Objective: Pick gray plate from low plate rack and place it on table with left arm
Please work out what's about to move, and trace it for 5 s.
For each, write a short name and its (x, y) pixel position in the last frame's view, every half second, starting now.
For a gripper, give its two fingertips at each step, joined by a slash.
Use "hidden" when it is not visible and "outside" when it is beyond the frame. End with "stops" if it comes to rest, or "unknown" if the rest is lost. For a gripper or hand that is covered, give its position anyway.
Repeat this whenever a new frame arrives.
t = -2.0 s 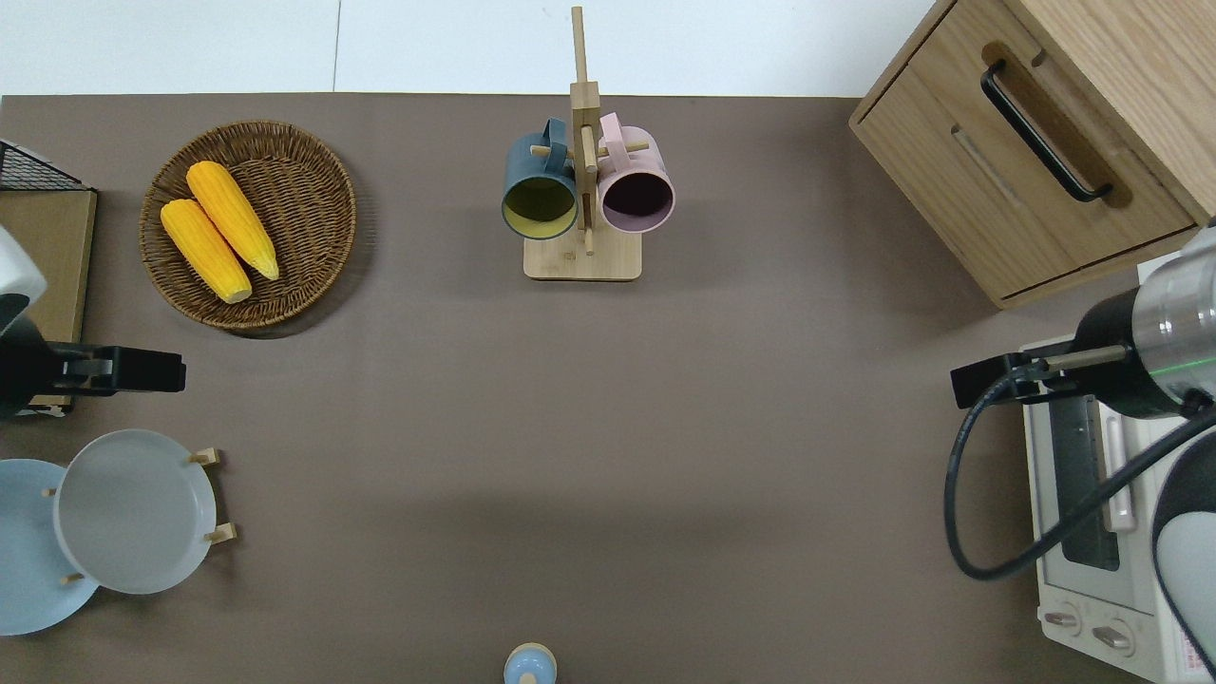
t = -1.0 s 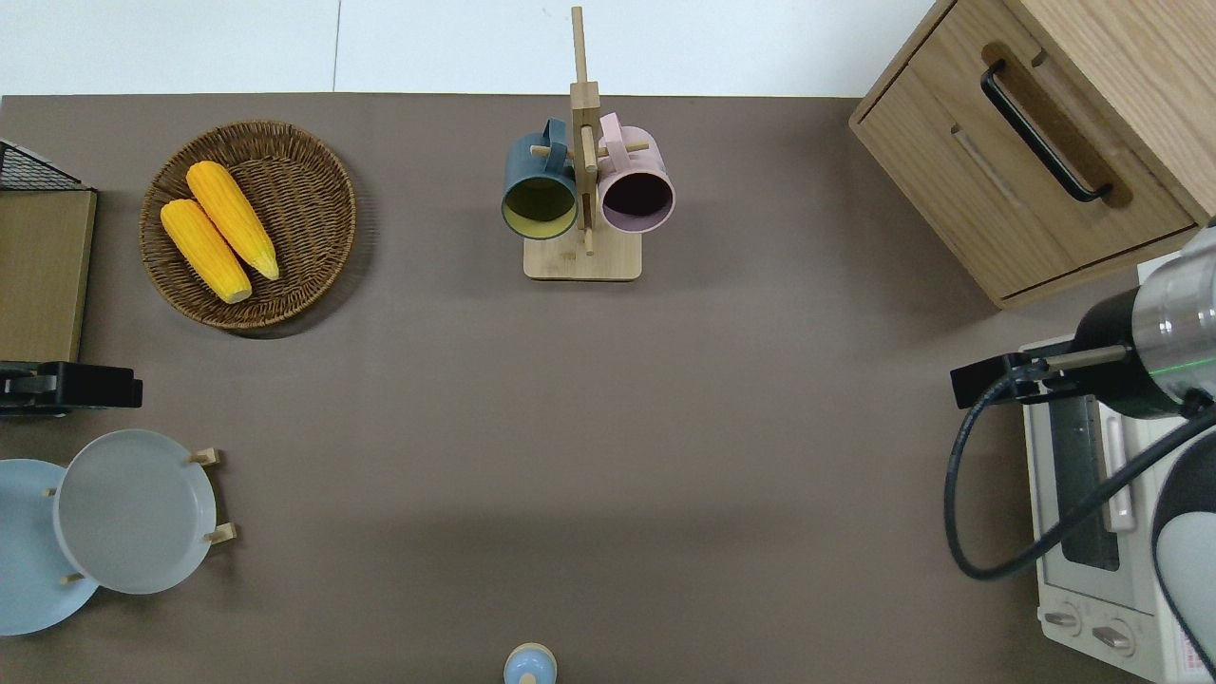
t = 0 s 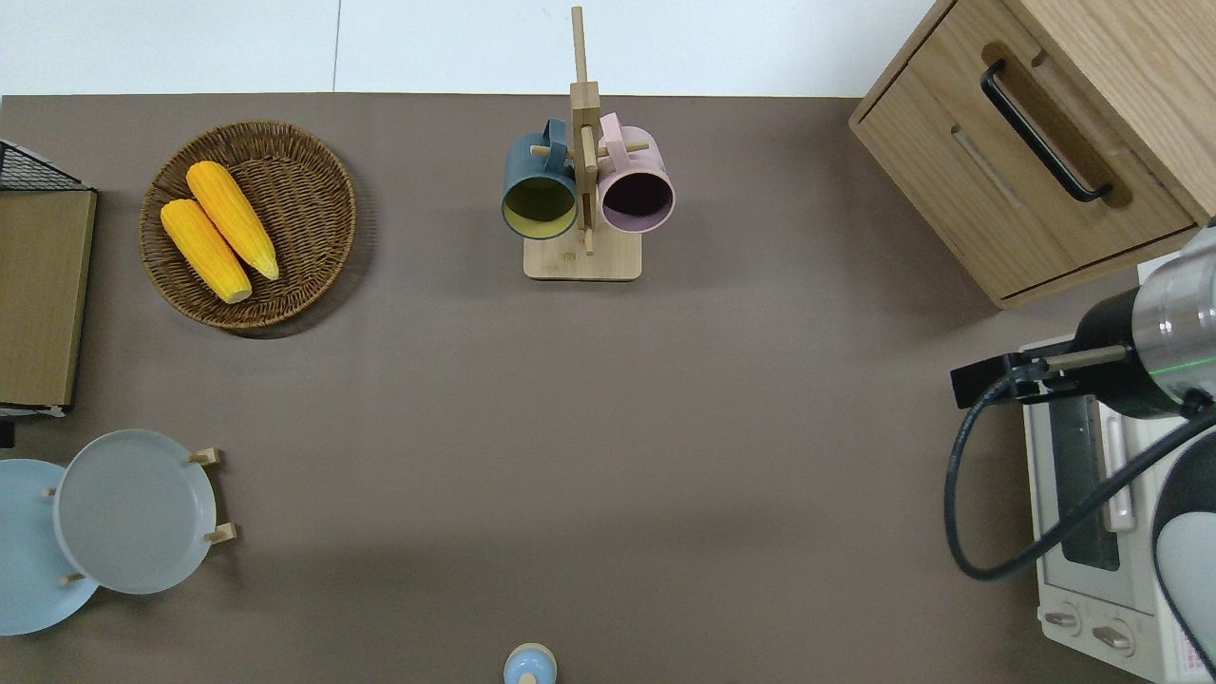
gray plate: (135, 511) (135, 511) (135, 511) (135, 511) (135, 511) (136, 510) (139, 509) (135, 509) (106, 511) (138, 512) (170, 513)
left gripper: (11, 435)/(4, 429) (42, 456)/(34, 451) (100, 480)/(94, 476) (137, 491)/(131, 489) (147, 495)/(141, 495) (139, 497)/(134, 500) (118, 498)/(116, 507) (116, 498)/(114, 507) (84, 494)/(84, 503) (115, 498)/(112, 503) (146, 501)/(141, 502)

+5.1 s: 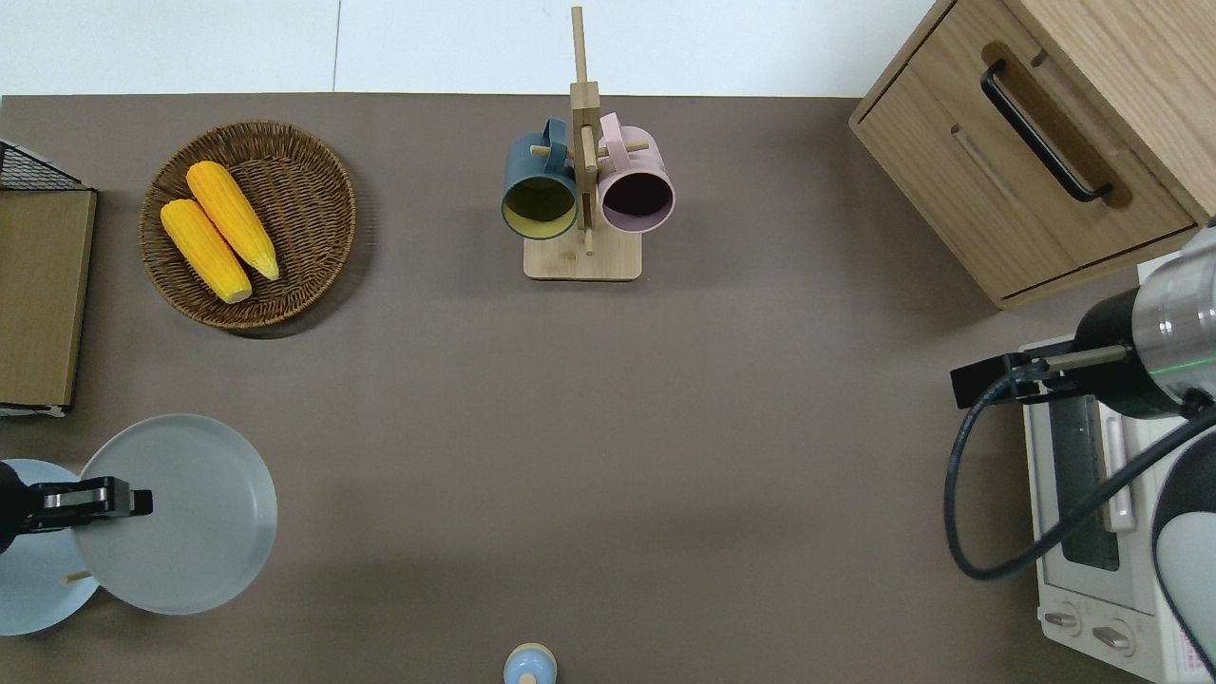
gray plate: (175, 513) (240, 514) (305, 514) (359, 515) (370, 513) (372, 511) (368, 504) stops
left gripper: (150, 502)/(144, 502) (217, 502)/(211, 502) (284, 502)/(277, 502) (340, 501)/(333, 501) (351, 500)/(343, 500) (356, 498)/(345, 498) (344, 482)/(329, 484) (310, 454)/(296, 455) (250, 425)/(235, 425) (185, 406)/(171, 405) (171, 417)/(161, 416)

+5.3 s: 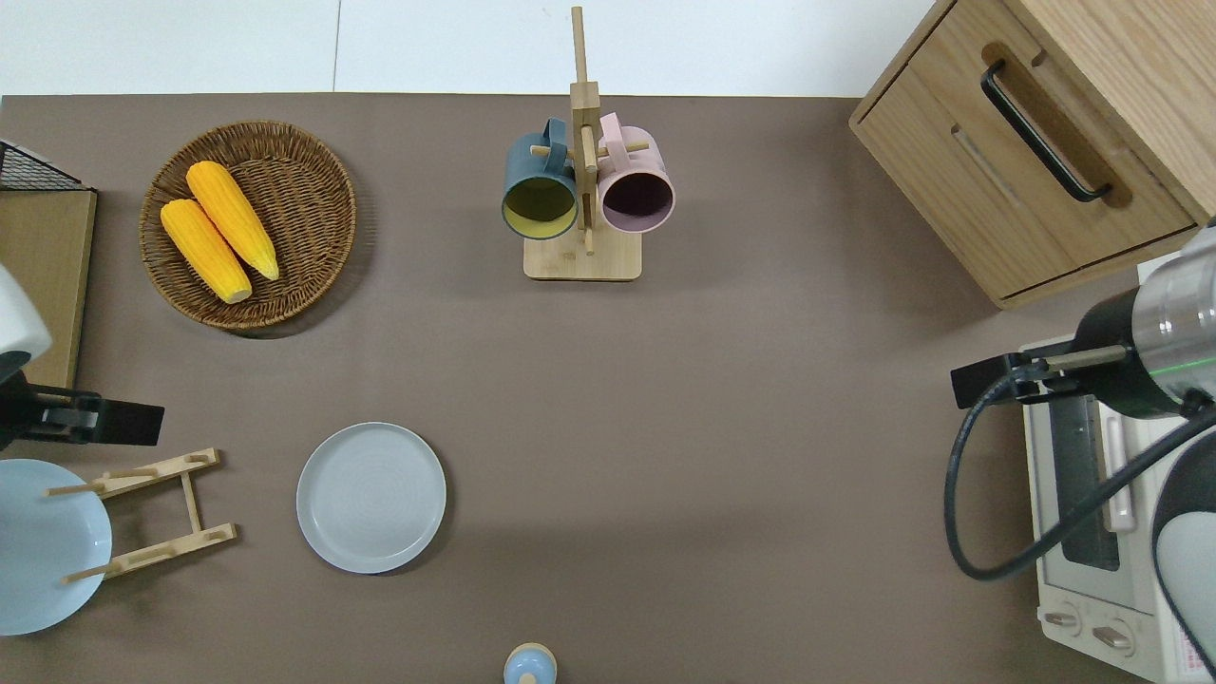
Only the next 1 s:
left gripper: (161, 424)/(154, 424) (190, 414)/(182, 413) (219, 405)/(211, 403)

